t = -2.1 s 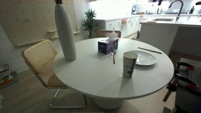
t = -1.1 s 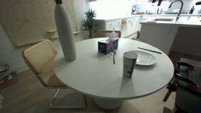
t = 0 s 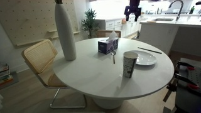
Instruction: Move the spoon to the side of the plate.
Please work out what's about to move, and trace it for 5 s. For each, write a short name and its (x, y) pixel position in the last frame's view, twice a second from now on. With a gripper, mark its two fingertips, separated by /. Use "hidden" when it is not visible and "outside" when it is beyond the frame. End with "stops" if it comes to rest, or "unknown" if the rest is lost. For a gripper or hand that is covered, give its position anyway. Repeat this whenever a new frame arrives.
gripper: (135, 22)/(127, 21) (128, 28)/(119, 28) (123, 34)/(114, 35) (120, 40)/(111, 41) (119, 45)/(110, 45) (115, 51)/(105, 51) (115, 57)/(105, 57) (119, 58)/(110, 57) (120, 58)/(111, 57) (120, 59)/(111, 58) (118, 60)/(109, 59)

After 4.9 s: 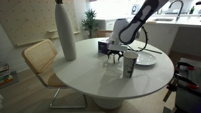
metal spoon: (114, 57) (113, 57) (112, 56) (117, 51) (122, 46) (134, 33) (143, 20) (143, 19) (144, 24) (146, 31) (151, 38)
gripper: (118, 60)/(109, 59) (116, 60)/(108, 58) (113, 59)/(110, 59) (114, 58)/(113, 58) (121, 50)/(120, 50) (136, 34)/(135, 34) (145, 19)/(144, 19) (146, 18)/(146, 18) (145, 23)/(144, 24) (148, 32)/(148, 32) (153, 39)/(152, 39)

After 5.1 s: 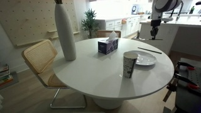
metal spoon: (152, 39) (155, 43) (154, 45) (153, 46) (151, 46) (149, 48) (147, 49) (147, 49) (148, 49) (148, 50) (149, 51)
gripper: (153, 40)/(153, 40) (157, 44)/(156, 44) (158, 47)/(158, 47) (157, 47)/(156, 47) (154, 47)/(153, 48) (151, 49)/(151, 49) (149, 49)/(149, 50) (149, 50)/(149, 50) (150, 50)/(149, 51) (151, 51)/(151, 52) (153, 51)/(152, 53)

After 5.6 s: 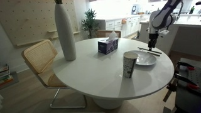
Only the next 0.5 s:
gripper: (153, 48)/(150, 51) (152, 31)/(148, 33)

